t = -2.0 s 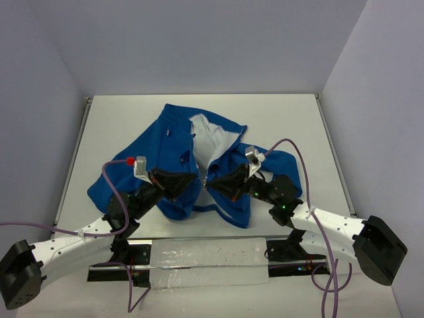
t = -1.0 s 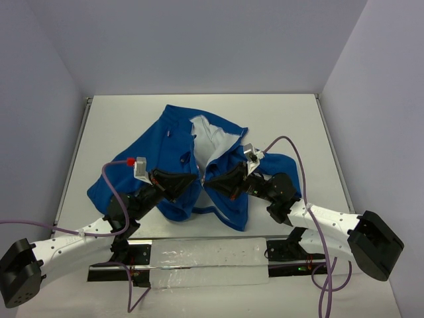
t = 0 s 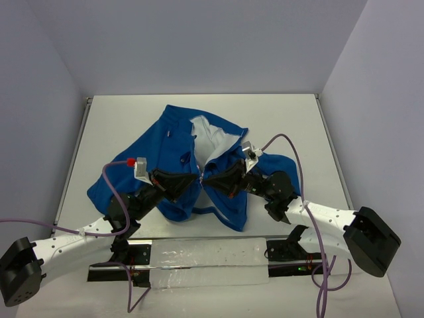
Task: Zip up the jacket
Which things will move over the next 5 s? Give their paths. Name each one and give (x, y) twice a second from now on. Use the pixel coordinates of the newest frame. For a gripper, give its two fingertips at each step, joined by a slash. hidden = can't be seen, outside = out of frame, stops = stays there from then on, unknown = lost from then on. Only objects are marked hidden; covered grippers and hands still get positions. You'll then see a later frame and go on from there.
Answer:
robot's left gripper: (196, 173)/(196, 173) (195, 173)/(195, 173) (195, 173)/(195, 173) (196, 175)/(196, 175) (197, 180)/(197, 180) (202, 188)/(202, 188) (206, 197)/(206, 197) (210, 205)/(210, 205) (213, 214)/(213, 214) (207, 218)/(207, 218) (204, 220)/(204, 220)
robot's right gripper: (203, 180)/(203, 180) (203, 178)/(203, 178) (203, 176)/(203, 176) (203, 175)/(203, 175) (205, 178)/(205, 178) (208, 185)/(208, 185) (212, 194)/(212, 194) (214, 201)/(214, 201) (213, 196)/(217, 192) (216, 188)/(221, 178) (206, 236)/(210, 222)

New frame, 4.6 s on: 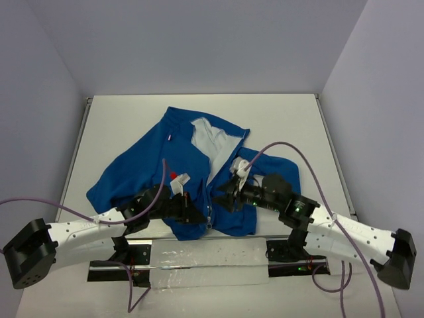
robot's right gripper: (211, 199)/(216, 188) (207, 238)/(211, 224) (206, 232)/(211, 220) (203, 229)/(210, 217) (205, 225)/(208, 219) (208, 220)/(208, 220) (210, 222)/(212, 219) (210, 229)/(215, 220) (210, 226)/(215, 217) (209, 223)/(213, 217) (212, 218)/(212, 218)

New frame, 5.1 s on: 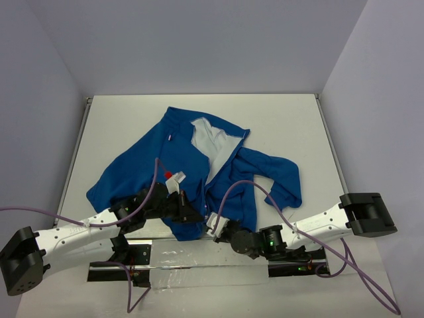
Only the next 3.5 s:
blue jacket: (194, 174) (194, 174) (194, 174) (194, 175) (192, 179) (192, 179) (201, 171) (209, 163)
robot's left gripper: (203, 218)/(203, 218) (203, 219)/(203, 219) (203, 219)/(203, 219) (203, 224)/(203, 224) (196, 231)/(196, 231) (193, 236)/(193, 236) (195, 228)/(195, 228) (192, 210)/(192, 210)
robot's right gripper: (212, 218)/(212, 218) (211, 209)/(211, 209) (212, 193)/(212, 193) (214, 172)/(214, 172) (209, 152)/(209, 152) (211, 124)/(211, 124) (233, 101)/(233, 101) (243, 104)/(243, 104)

